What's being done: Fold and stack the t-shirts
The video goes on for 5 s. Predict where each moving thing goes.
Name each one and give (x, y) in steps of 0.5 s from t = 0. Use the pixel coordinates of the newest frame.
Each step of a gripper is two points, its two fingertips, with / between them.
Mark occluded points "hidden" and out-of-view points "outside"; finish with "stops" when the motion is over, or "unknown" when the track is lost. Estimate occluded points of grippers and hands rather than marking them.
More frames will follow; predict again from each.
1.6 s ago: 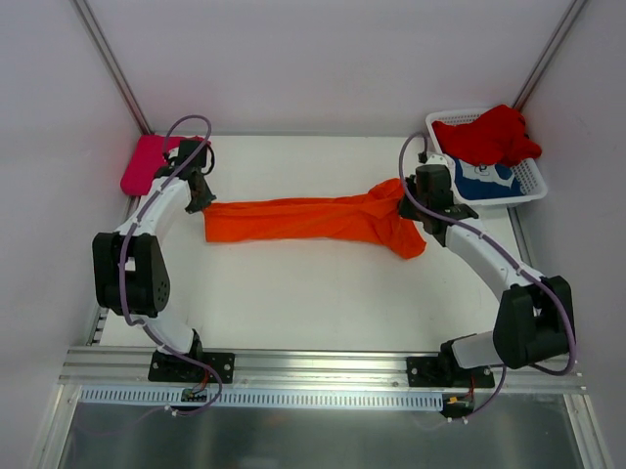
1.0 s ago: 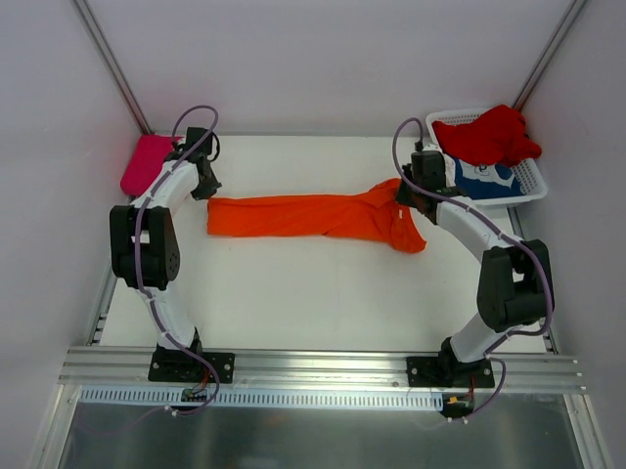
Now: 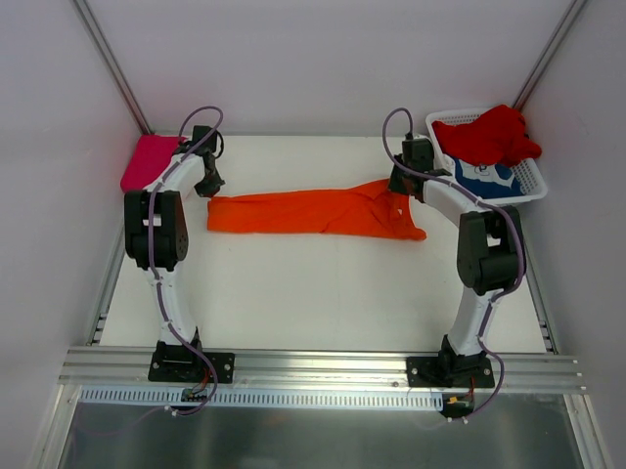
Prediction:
robot's left gripper: (209, 195)/(210, 195) (202, 197)/(216, 191) (193, 196)/(219, 185) (204, 177)/(233, 167) (219, 203)/(247, 195) (223, 212)/(250, 205) (223, 217)/(251, 210) (224, 218)/(251, 211) (224, 218)/(251, 211) (224, 220)/(251, 213) (232, 230)/(260, 225)
robot's right gripper: (392, 186)/(392, 186) (386, 185)/(397, 187) (385, 184)/(401, 188) (377, 168)/(393, 171) (356, 193)/(372, 194) (349, 218)/(364, 221) (353, 216)/(370, 216) (360, 225)/(378, 223) (357, 230)/(374, 227) (355, 218)/(371, 217) (352, 206)/(368, 206)

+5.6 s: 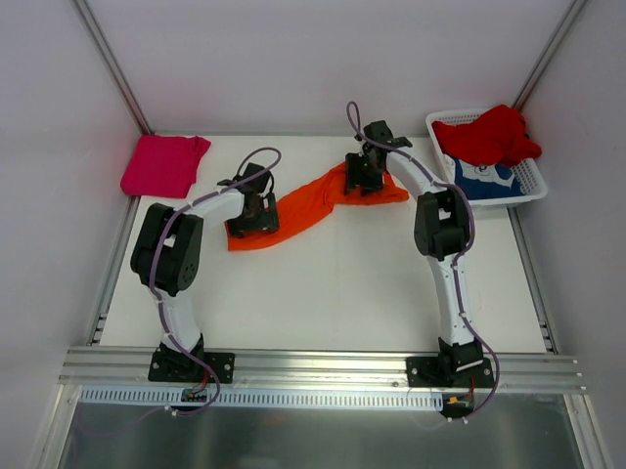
orange t-shirt: (315, 202) (319, 202) (325, 203) (322, 212) (321, 214) (320, 211) (318, 208) (321, 213) (330, 217) (337, 229) (348, 241)
robot's left gripper: (245, 237)/(273, 233) (262, 241)/(291, 239) (284, 244)/(313, 245) (276, 247)/(307, 246) (261, 223)/(294, 220) (244, 224)/(275, 214) (234, 248)/(264, 236) (255, 246)/(266, 240) (275, 256)/(275, 256) (291, 299)/(292, 299) (333, 333)/(334, 333)
robot's right gripper: (346, 194)/(362, 195) (339, 190)/(354, 192) (328, 192)/(343, 193) (336, 201)/(351, 201) (339, 199)/(355, 198) (313, 204)/(329, 199) (302, 236)/(318, 229) (341, 186)/(359, 181) (348, 186)/(365, 183) (350, 180)/(368, 178) (353, 176)/(370, 175)

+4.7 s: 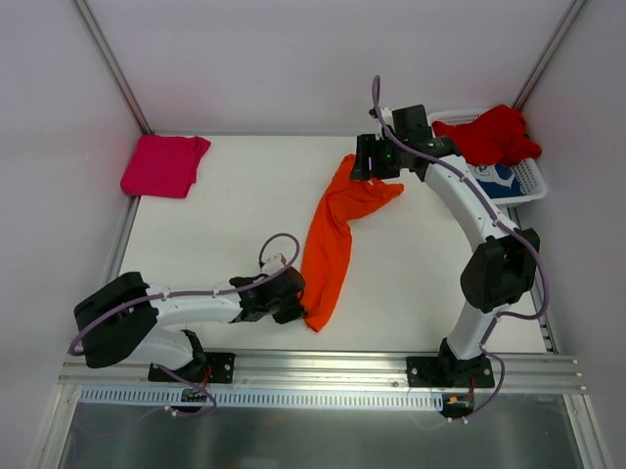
orange t-shirt: (339, 234) (352, 245) (350, 252) (350, 252) (349, 251) (348, 251) (347, 250) stops
robot's left gripper: (304, 315)/(304, 315) (334, 335)/(337, 335) (285, 334)/(316, 323) (263, 296)/(297, 287) (268, 286)/(302, 281) (269, 283)/(304, 279) (269, 282)/(304, 279) (272, 282)/(306, 279) (273, 278)/(307, 275) (272, 299)/(307, 299) (285, 310)/(319, 310)
robot's right gripper: (352, 177)/(369, 175) (352, 176)/(369, 175) (352, 179)/(369, 178) (348, 182)/(364, 182) (349, 202)/(364, 202) (343, 190)/(359, 191) (335, 183)/(349, 184) (324, 186)/(337, 187) (341, 169)/(357, 167) (362, 225)/(380, 222) (369, 265)/(390, 261)

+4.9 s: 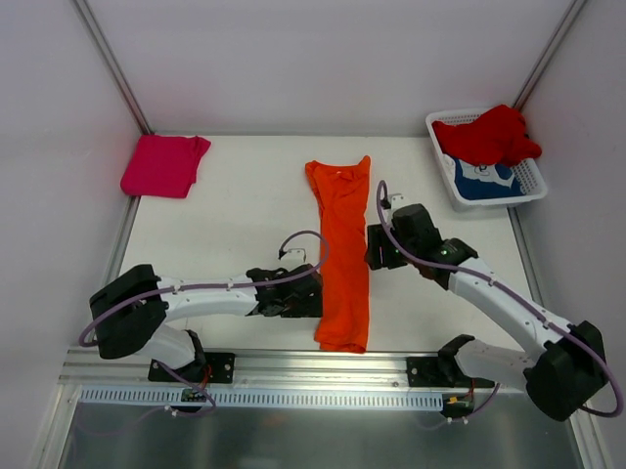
robot's left gripper: (285, 309)/(318, 310) (288, 314)/(318, 310) (300, 313)/(328, 308) (311, 315)/(336, 308) (317, 321)/(339, 310) (316, 344)/(337, 332) (317, 345)/(337, 332) (321, 344)/(328, 340) (323, 343)/(324, 343) (321, 339)/(321, 339) (310, 312)/(311, 312)
robot's right gripper: (366, 257)/(386, 253) (382, 285)/(404, 281) (373, 289)/(390, 290) (370, 300)/(385, 304) (368, 314)/(385, 318) (362, 317)/(380, 320) (357, 323)/(375, 325) (364, 325)/(371, 325) (367, 325)/(367, 325) (363, 318)/(363, 318) (360, 305)/(360, 305)

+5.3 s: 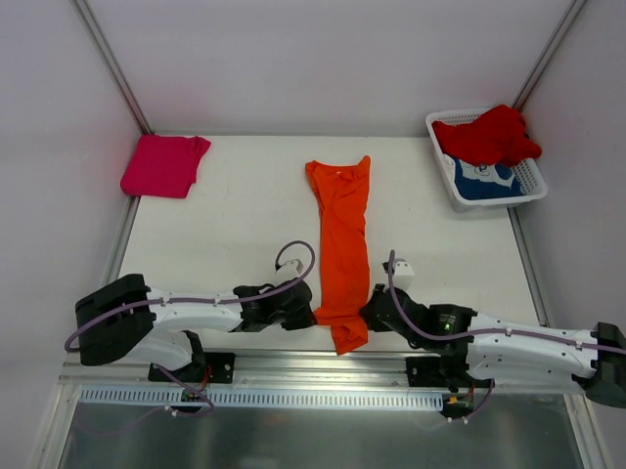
robot's left gripper: (313, 319)/(315, 319) (328, 323)/(331, 323) (328, 323)/(352, 321) (313, 341)/(335, 339) (309, 329)/(333, 326) (315, 309)/(336, 304) (319, 310)/(338, 307) (337, 310)/(345, 309) (346, 318)/(347, 318) (354, 325)/(354, 325) (339, 347)/(345, 347)
robot's right gripper: (362, 310)/(362, 310) (376, 317)/(376, 317) stops

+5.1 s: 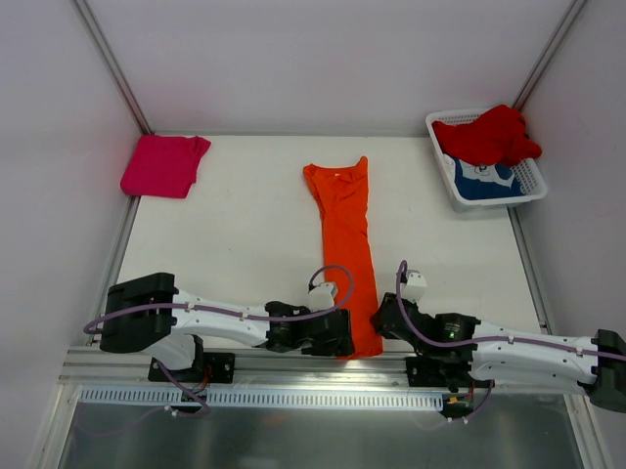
orange t-shirt: (347, 256) (347, 256) (347, 256) (347, 256) (347, 256) (347, 256) (347, 255) (345, 248) (345, 234) (344, 226) (345, 222)
robot's left gripper: (329, 348)/(353, 348) (320, 341)/(349, 342) (333, 340)/(357, 340) (338, 347)/(341, 347) (339, 347)/(340, 347) (339, 347)/(340, 347) (339, 345)/(340, 345) (342, 319)/(343, 319) (332, 282)/(333, 282) (336, 259)/(336, 259) (333, 237)/(333, 237)
robot's right gripper: (372, 318)/(378, 318) (372, 318)/(378, 318) (375, 315)/(381, 315) (376, 315)/(383, 316) (372, 319)/(385, 320) (370, 323)/(379, 324) (374, 322)/(374, 322) (371, 305)/(371, 305) (381, 277)/(381, 277) (379, 262)/(379, 262) (370, 237)/(370, 237)

